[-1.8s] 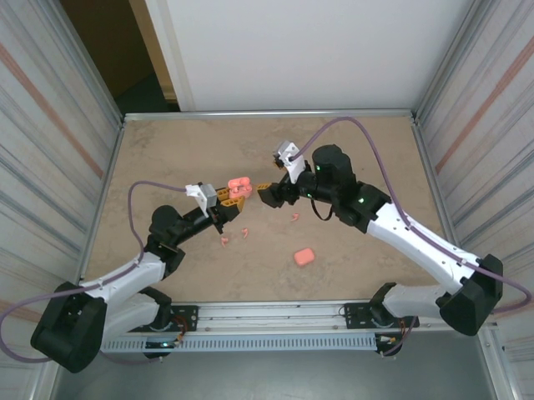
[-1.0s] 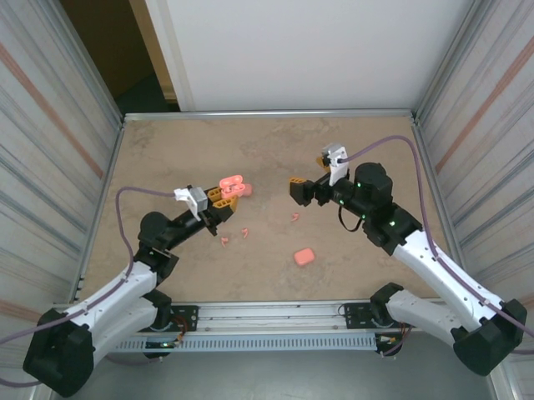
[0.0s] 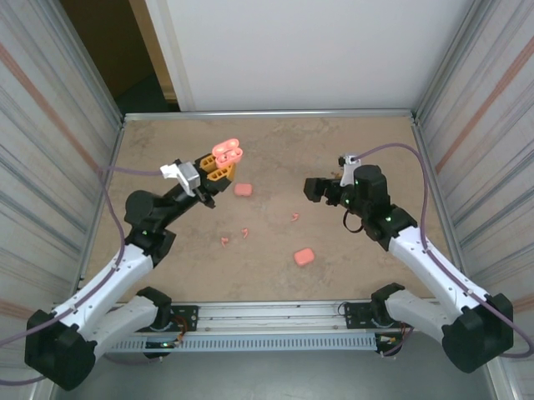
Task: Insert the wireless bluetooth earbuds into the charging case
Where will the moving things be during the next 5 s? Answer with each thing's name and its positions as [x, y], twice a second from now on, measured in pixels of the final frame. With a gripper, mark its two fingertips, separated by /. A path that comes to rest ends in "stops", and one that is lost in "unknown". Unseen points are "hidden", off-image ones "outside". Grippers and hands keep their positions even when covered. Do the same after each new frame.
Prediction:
robot's right gripper: [308, 180]/[334, 179] [302, 184]/[322, 185] [293, 199]/[310, 199] [284, 208]/[302, 205] [287, 212]/[304, 209] [290, 216]/[305, 212] [293, 218]/[305, 214] [296, 219]/[304, 217] [293, 215]/[304, 212] [291, 208]/[301, 206] [290, 211]/[300, 209]

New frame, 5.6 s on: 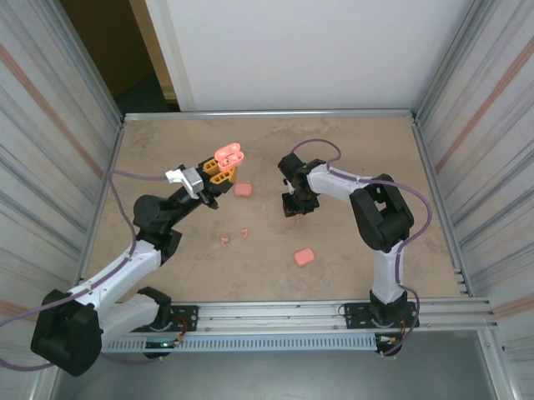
pink charging case: [229, 157] [229, 157] [231, 156] [235, 154] [240, 151] [244, 150] stops
robot's left gripper: [231, 162]/[235, 167] [231, 162]/[235, 167] [232, 161]/[236, 167] [236, 159]/[240, 165] [242, 155]/[246, 161] [246, 155]/[249, 160] stops
robot's right gripper: [291, 214]/[300, 212] [292, 214]/[298, 212] [293, 206]/[299, 205] [289, 179]/[295, 177] [281, 157]/[287, 154] [262, 142]/[268, 138] [250, 140]/[255, 136] [250, 140]/[256, 135] [250, 145]/[256, 140] [246, 146]/[259, 137] [253, 143]/[275, 128]

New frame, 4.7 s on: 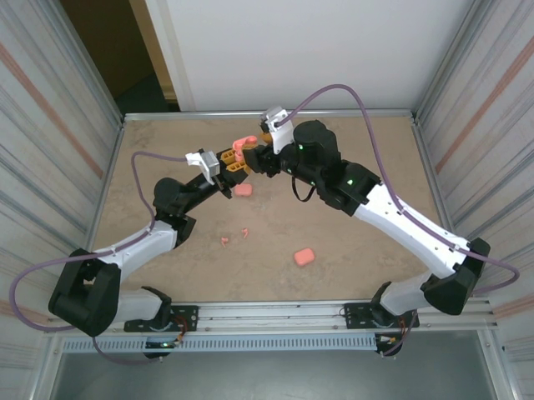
robot's right gripper: [246, 146]/[261, 135] [262, 147]/[287, 131] [269, 146]/[283, 135] [254, 148]/[262, 137] [250, 149]/[256, 138] [248, 150]/[254, 138] [248, 150]/[253, 137] [251, 156]/[256, 140] [252, 158]/[257, 140] [254, 161]/[260, 142] [255, 169]/[261, 143]

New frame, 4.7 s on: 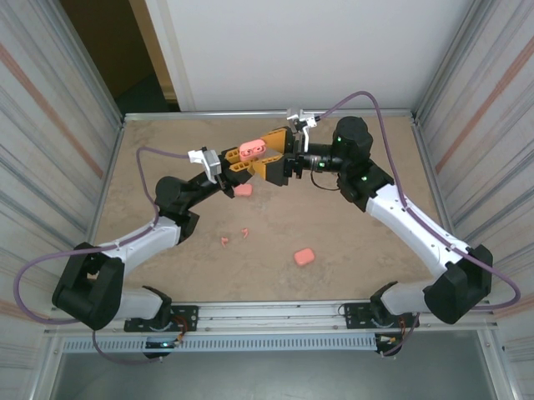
pink charging case: [252, 151] [254, 153] [256, 154] [265, 171] [274, 188] [276, 191] [278, 194] [282, 195] stops
robot's left gripper: [253, 153]/[256, 159] [254, 153]/[257, 159] [257, 152]/[260, 157] [265, 180]/[268, 182] [275, 192]/[279, 193] [277, 196]/[281, 196] [275, 196]/[282, 197] [271, 192]/[282, 194] [253, 180]/[266, 185] [217, 183]/[234, 187] [206, 185]/[225, 189]
robot's right gripper: [254, 164]/[260, 142] [257, 171]/[264, 143] [282, 157]/[300, 141] [301, 178]/[326, 174] [307, 186]/[333, 184] [310, 191]/[337, 189] [314, 193]/[342, 190] [317, 193]/[344, 180] [313, 240]/[321, 206] [316, 259]/[308, 228] [312, 265]/[301, 237]

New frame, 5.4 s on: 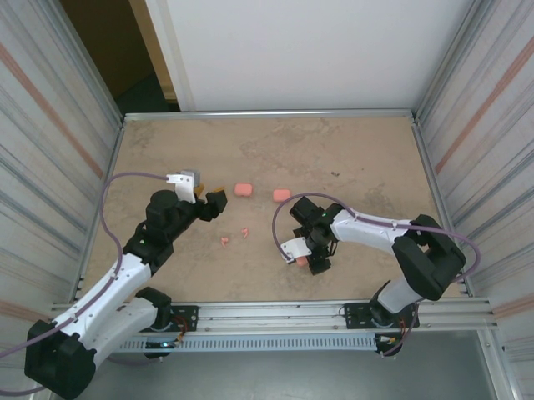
pink charging case: [304, 257] [304, 257] [300, 249] [297, 228] [290, 217] [287, 217] [286, 217] [286, 217] [282, 212] [264, 187] [247, 162]
robot's left gripper: [204, 186]/[224, 190] [203, 185]/[223, 189] [203, 187]/[223, 191] [221, 199]/[236, 203] [253, 219]/[264, 225] [273, 214]/[282, 220] [281, 217]/[286, 220] [284, 218]/[287, 219] [283, 214]/[285, 216] [251, 182]/[254, 185] [246, 166]/[249, 171]
robot's right gripper: [311, 267]/[300, 242] [311, 264]/[303, 246] [305, 256]/[301, 245] [294, 229]/[293, 215] [287, 218]/[287, 204] [285, 219]/[286, 204] [285, 219]/[286, 205] [286, 220]/[288, 206] [284, 225]/[287, 200] [280, 216]/[292, 189] [280, 197]/[293, 168]

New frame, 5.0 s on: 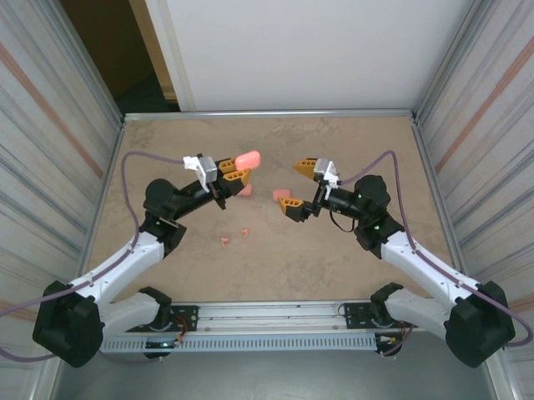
pink charging case: [247, 162] [253, 158] [255, 161] [254, 160] [253, 159] [253, 159] [252, 157] [252, 156] [250, 154] [245, 151] [241, 149]
robot's left gripper: [246, 166]/[249, 171] [252, 161]/[255, 167] [253, 164]/[256, 170] [253, 164]/[255, 170] [254, 163]/[256, 170] [253, 162]/[255, 169] [252, 161]/[254, 167] [252, 161]/[254, 166] [253, 163]/[255, 169] [252, 161]/[254, 167] [235, 153]/[238, 158]
robot's right gripper: [280, 197]/[293, 167] [276, 189]/[284, 156] [267, 171]/[275, 141] [262, 163]/[272, 137] [261, 160]/[271, 135] [260, 157]/[270, 134] [259, 155]/[269, 132] [258, 152]/[269, 129] [260, 149]/[271, 126] [272, 162]/[288, 132] [291, 171]/[311, 153]

